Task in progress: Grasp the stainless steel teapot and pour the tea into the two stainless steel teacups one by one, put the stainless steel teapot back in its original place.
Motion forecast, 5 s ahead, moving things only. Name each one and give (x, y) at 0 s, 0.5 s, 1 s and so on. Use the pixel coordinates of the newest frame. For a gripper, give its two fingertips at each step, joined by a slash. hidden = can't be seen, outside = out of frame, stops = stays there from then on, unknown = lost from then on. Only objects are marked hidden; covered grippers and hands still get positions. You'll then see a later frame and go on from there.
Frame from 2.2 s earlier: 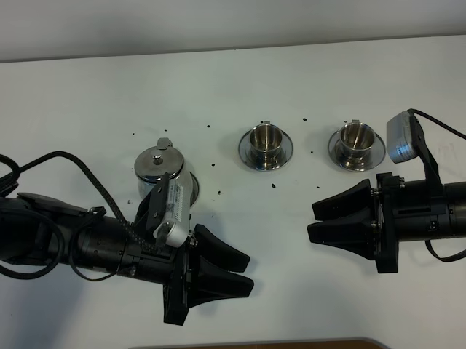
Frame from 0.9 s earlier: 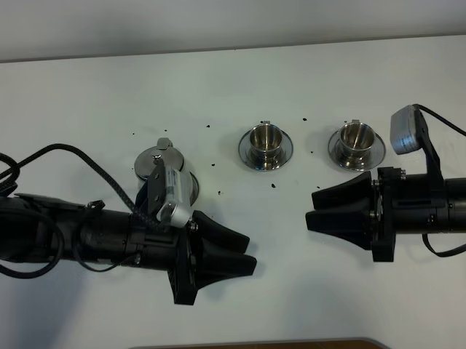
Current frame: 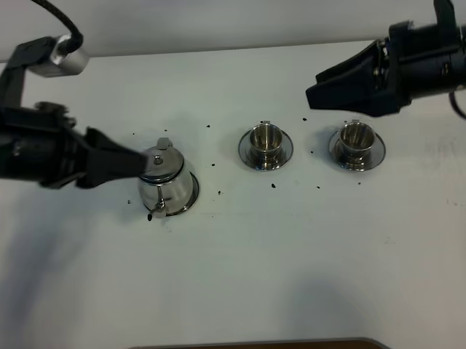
left gripper: (143, 156)/(147, 165) (14, 225)/(19, 235) (12, 221)/(18, 248) (49, 180)/(55, 197) (86, 140)/(93, 146) (112, 123)/(119, 126) (127, 116)/(134, 119) (128, 116)/(135, 120) (128, 115)/(135, 119) (131, 112)/(138, 115) (157, 98)/(164, 102)
right gripper: (316, 79)/(307, 97) (309, 91)/(296, 111) (325, 102)/(315, 117) outside outside outside outside outside outside outside outside

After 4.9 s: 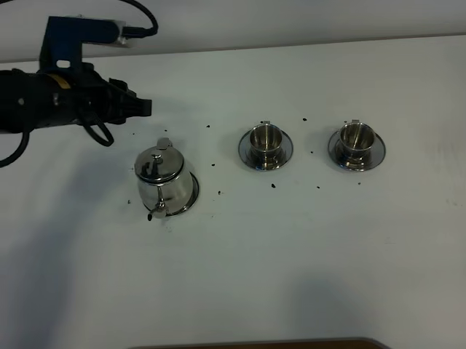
steel teapot saucer: (171, 192) (171, 192) (171, 192) (171, 192) (171, 192) (171, 192) (169, 192) (166, 192) (163, 195) stops
left gripper: (144, 105)/(151, 108) (182, 92)/(189, 97) (203, 100)/(210, 106) (202, 118)/(209, 124) (182, 128)/(188, 135) (186, 131)/(192, 138) (175, 139)/(183, 146) (153, 148)/(164, 152) (131, 155)/(147, 159) (110, 160)/(133, 165) (103, 149)/(126, 157)

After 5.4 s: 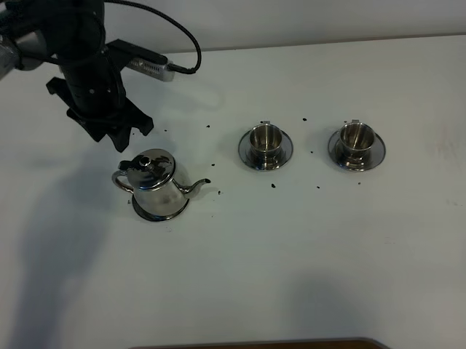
left gripper: (98, 141)/(121, 151) (105, 142)/(125, 147) (105, 149)/(123, 153) (94, 168)/(110, 173) (85, 183)/(99, 189) (89, 176)/(94, 183) (103, 175)/(97, 184) (127, 160)/(123, 170) (105, 176)/(98, 185) (104, 185)/(96, 193) (113, 187)/(104, 196)

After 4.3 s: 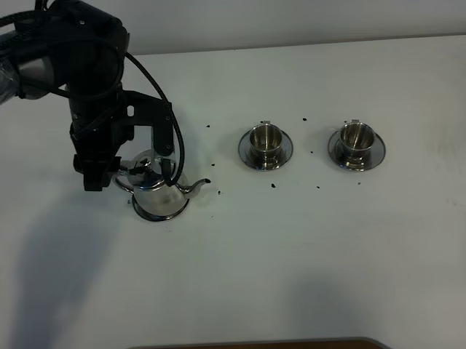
stainless steel teapot: (157, 183) (157, 183) (159, 183) (162, 182) (165, 181) (167, 181) (168, 182) (164, 184) (160, 184) (164, 181) (166, 180)
left gripper: (101, 182)/(93, 191) (110, 188)/(101, 197) (119, 185)/(110, 193) (122, 188)/(113, 197) (125, 190)/(114, 199) (126, 189)/(113, 200) (127, 189)/(112, 201) (122, 189)/(106, 201) (117, 188)/(102, 199) (122, 187)/(106, 198) (123, 187)/(109, 198)

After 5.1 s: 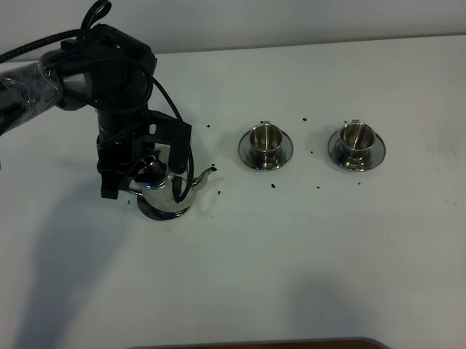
stainless steel teapot: (166, 180) (166, 180) (168, 179) (172, 178) (173, 177) (176, 177) (177, 177) (178, 176) (180, 175) (183, 174) (185, 175)
steel teapot saucer: (165, 196) (165, 196) (167, 195) (172, 194) (173, 193) (174, 193) (175, 193) (176, 192) (178, 191) (181, 191) (184, 191)
left gripper: (123, 188)/(109, 198) (124, 188)/(114, 198) (127, 187)/(120, 197) (130, 186)/(124, 196) (132, 185)/(125, 195) (134, 185)/(124, 194) (134, 189)/(121, 196) (137, 188)/(124, 196) (141, 187)/(128, 195) (144, 185)/(129, 195) (145, 183)/(129, 195)

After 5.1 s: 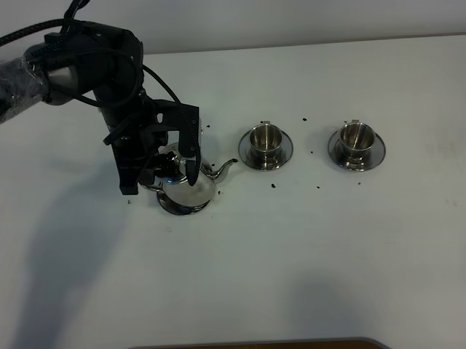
stainless steel teapot: (186, 175) (184, 175) (175, 175) (173, 171) (172, 172) (172, 173) (172, 173) (173, 172) (176, 171) (180, 170) (181, 169)
steel teapot saucer: (184, 191) (183, 191) (175, 191) (174, 188) (173, 189) (173, 189) (173, 189) (174, 188) (177, 187) (181, 186) (184, 185)
left gripper: (146, 183)/(130, 195) (144, 183)/(127, 195) (135, 184)/(121, 195) (138, 185)/(135, 194) (138, 190)/(145, 196) (138, 191)/(147, 196) (138, 191)/(148, 195) (138, 191)/(149, 194) (142, 190)/(153, 192) (146, 189)/(157, 191) (148, 187)/(161, 187)

